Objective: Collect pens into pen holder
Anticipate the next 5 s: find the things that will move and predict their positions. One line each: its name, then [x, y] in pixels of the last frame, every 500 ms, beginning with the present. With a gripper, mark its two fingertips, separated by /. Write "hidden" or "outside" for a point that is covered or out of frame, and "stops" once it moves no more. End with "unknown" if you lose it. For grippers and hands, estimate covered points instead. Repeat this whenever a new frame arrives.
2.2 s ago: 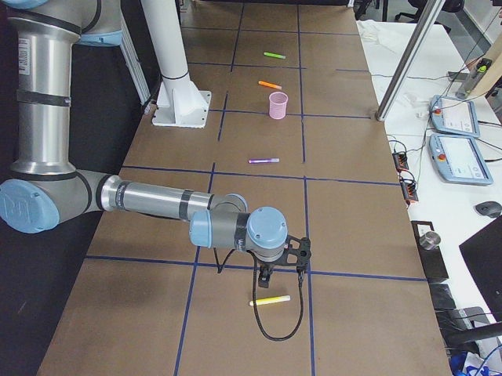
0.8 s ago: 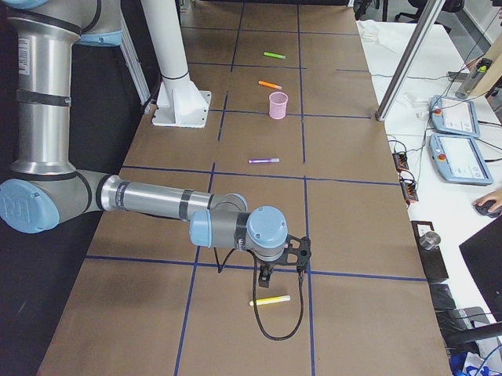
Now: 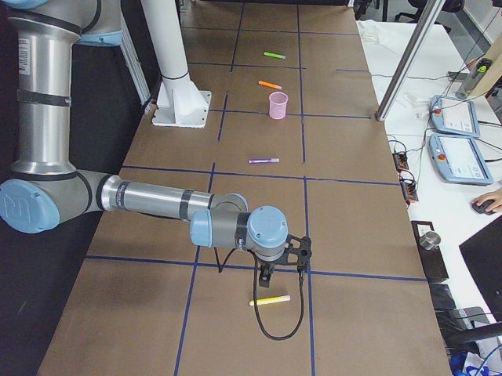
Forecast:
robot's left gripper: outside [286, 1]/[283, 7] [293, 13]/[287, 19] [291, 24]/[287, 30] [285, 40]/[281, 47] [281, 47]/[278, 55] [282, 50]/[278, 58] [282, 51]/[279, 59] [281, 53]/[279, 60] stops
robot's right gripper: [273, 248]/[267, 277] [276, 245]/[271, 275] [284, 242]/[280, 271] [284, 241]/[282, 270] stops

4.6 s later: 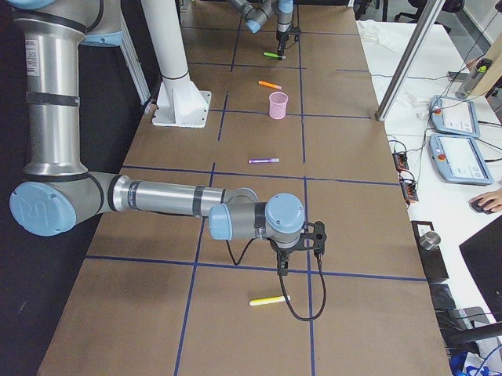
green highlighter pen: [275, 56] [274, 55] [274, 55] [279, 53] [287, 50] [296, 47] [291, 57] [289, 67] [289, 77] [287, 87] [283, 95]
robot's left gripper: [281, 55]/[279, 59] [280, 56]/[280, 58] [280, 56]/[280, 57] [284, 50]/[283, 51] [299, 44]/[298, 46] [305, 42]/[304, 43] [298, 50]/[296, 50] [300, 61]/[298, 62] [299, 71]/[297, 71] [296, 79]/[294, 79] [292, 84]/[291, 84]

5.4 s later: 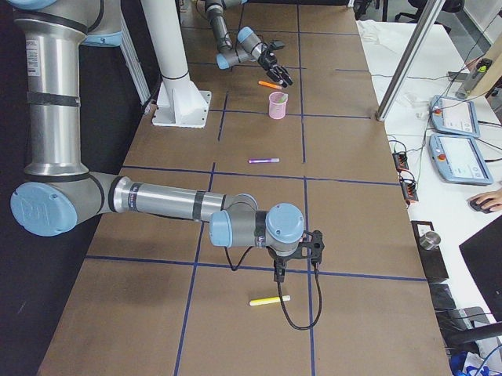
yellow highlighter pen: [270, 300] [270, 300] [270, 300] [270, 300] [270, 300] [270, 300] [270, 300] [270, 300] [270, 300] [269, 300] [282, 270]
robot's left gripper: [292, 84]/[288, 86] [293, 76]/[284, 80] [301, 55]/[293, 60] [305, 51]/[297, 56] [304, 53]/[296, 58] stops
robot's right gripper: [282, 244]/[279, 273] [280, 246]/[278, 275] [276, 256]/[277, 284] [276, 278]/[281, 307] [278, 284]/[283, 311] [278, 287]/[283, 313] [276, 285]/[282, 312] [276, 286]/[281, 311] [277, 288]/[281, 308] [277, 296]/[278, 301] [280, 288]/[281, 293]

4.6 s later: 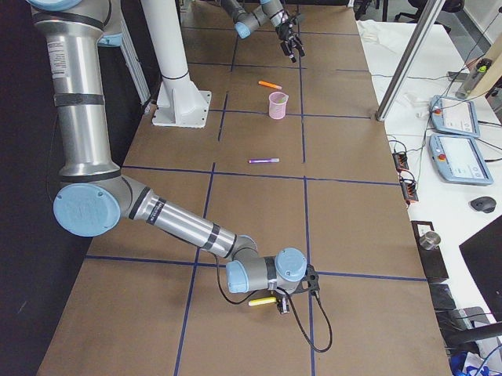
yellow highlighter pen: [269, 300] [284, 264] [300, 228] [310, 191] [309, 152] [308, 113] [296, 97] [289, 91] [283, 89] [281, 94] [279, 100]
robot's left gripper: [304, 56]/[296, 61] [304, 57]/[296, 63] [300, 65]/[293, 71] [292, 69]/[286, 76] [288, 72]/[283, 80] [285, 76]/[280, 85] stops
robot's right gripper: [277, 296]/[278, 301] [283, 283]/[284, 289] [307, 244]/[309, 249] [321, 183]/[323, 188] [323, 135]/[326, 139] [314, 106]/[316, 109] [301, 91]/[303, 95] [291, 79]/[293, 82] [287, 83]/[288, 86] stops

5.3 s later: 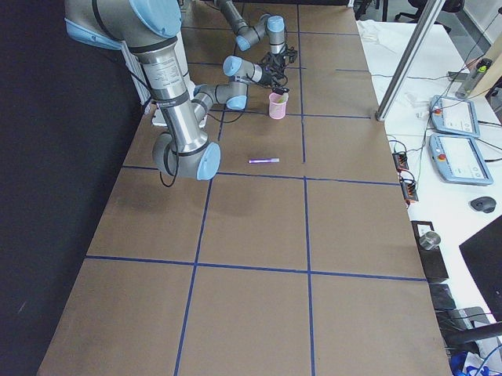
orange highlighter pen: hidden hidden [270, 85] hidden hidden hidden hidden [276, 67] [279, 67] [283, 69] [284, 72]
robot's left gripper: [282, 78]/[277, 86] [282, 78]/[277, 86] [279, 80]/[274, 88] [277, 83]/[272, 90] [276, 85]/[273, 89] [275, 86]/[274, 88] [277, 81]/[276, 83] [285, 65]/[284, 66] [291, 58]/[290, 58] [289, 66]/[288, 65] [292, 67]/[290, 67]
robot's right gripper: [282, 79]/[288, 90] [282, 76]/[290, 89] [289, 89]/[296, 103] [292, 93]/[299, 108] [293, 93]/[299, 108] [293, 92]/[299, 108] [292, 95]/[298, 111] [288, 113]/[291, 129] [282, 134]/[284, 150] stops

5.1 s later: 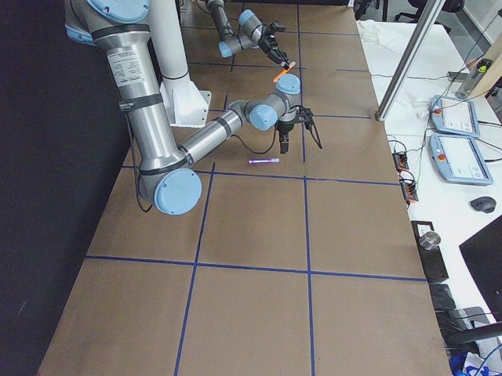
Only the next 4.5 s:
robot's left gripper: [291, 69]/[289, 69] [291, 79]/[290, 79] [292, 83]/[291, 84] [291, 84]/[287, 86] [289, 76]/[280, 77] [285, 58]/[275, 59] [282, 51]/[272, 54] stops
robot's right gripper: [281, 137]/[283, 153] [281, 137]/[283, 153] [281, 137]/[283, 154] [281, 137]/[283, 154] [280, 140]/[282, 156] [281, 142]/[282, 158] [276, 146]/[277, 161] [273, 150]/[274, 165] [273, 154]/[273, 165] [272, 157]/[273, 163]

